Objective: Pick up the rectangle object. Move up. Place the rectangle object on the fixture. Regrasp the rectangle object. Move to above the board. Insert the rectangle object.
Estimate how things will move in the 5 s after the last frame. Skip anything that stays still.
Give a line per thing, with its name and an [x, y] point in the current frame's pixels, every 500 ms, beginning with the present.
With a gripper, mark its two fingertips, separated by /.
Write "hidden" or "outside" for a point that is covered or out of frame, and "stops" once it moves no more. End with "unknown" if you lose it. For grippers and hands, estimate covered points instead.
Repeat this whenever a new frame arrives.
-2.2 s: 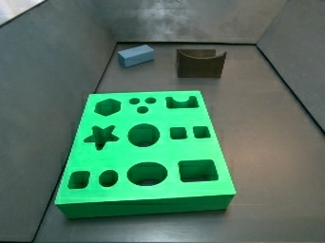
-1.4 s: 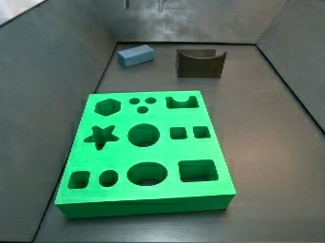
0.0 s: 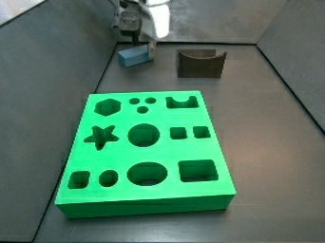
blue rectangular block: [136, 56] [136, 56] [136, 58] [136, 54] [135, 49] [135, 43] [133, 32] [132, 19] [131, 6] [139, 2] [153, 4]
gripper: [152, 57]/[137, 47] [150, 63]/[138, 53] [149, 62]/[143, 58] [148, 63]/[143, 58] [148, 60]/[142, 55] [148, 48]/[143, 43] [148, 37]/[143, 32] [148, 22]/[142, 17] [147, 6]/[141, 2] [157, 3]/[147, 0] [171, 5]/[156, 4]

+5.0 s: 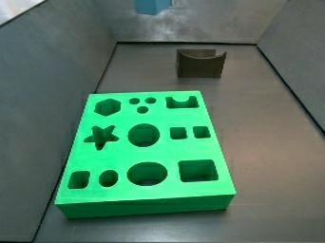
blue rectangular block: [153, 4] [168, 4] [184, 2] [196, 0] [203, 8] [203, 29] [201, 47] [201, 54] stops
gripper: [171, 5]/[156, 4] [181, 6]/[165, 6] [192, 4]/[177, 4] [205, 3]/[190, 4] [210, 14]/[195, 14] [207, 44]/[193, 43] [206, 62]/[194, 62] [214, 62]/[187, 62] [219, 44]/[189, 44] [224, 25]/[192, 24] [232, 1]/outside

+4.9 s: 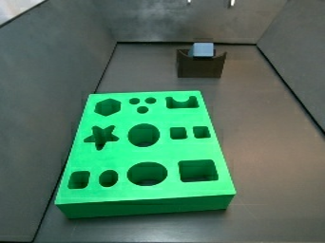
gripper: [230, 6]/[194, 4] [232, 2]/outside [231, 2]/outside outside outside outside outside [220, 12]/[187, 10] [216, 33]/[185, 32] [213, 50]/[184, 50] [213, 55]/[184, 54]

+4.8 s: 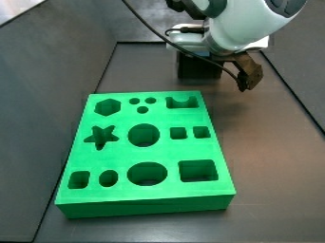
blue rectangular block: [201, 54] [200, 50] [203, 25] hidden hidden hidden hidden hidden hidden [169, 5] [174, 23]
gripper: [213, 55]/[184, 54] [206, 51]/[193, 51] [210, 24]/[196, 25] outside outside outside outside outside outside outside outside

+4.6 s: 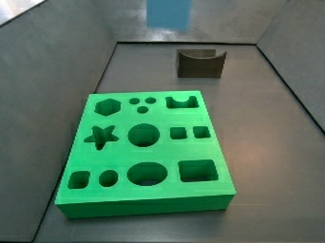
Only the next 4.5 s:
blue rectangular block: [169, 5] [176, 27] [182, 49] [189, 73] [194, 101] [197, 119] [197, 133] [198, 146] [207, 146] [203, 144]
gripper: outside [193, 4]/[159, 4] [202, 41]/[169, 43] [202, 64]/[169, 67] [205, 95]/[174, 98] [215, 126]/[185, 130] [212, 137]/[181, 141] [211, 142]/[181, 145] [220, 141]/[190, 144] [216, 140]/[186, 142]

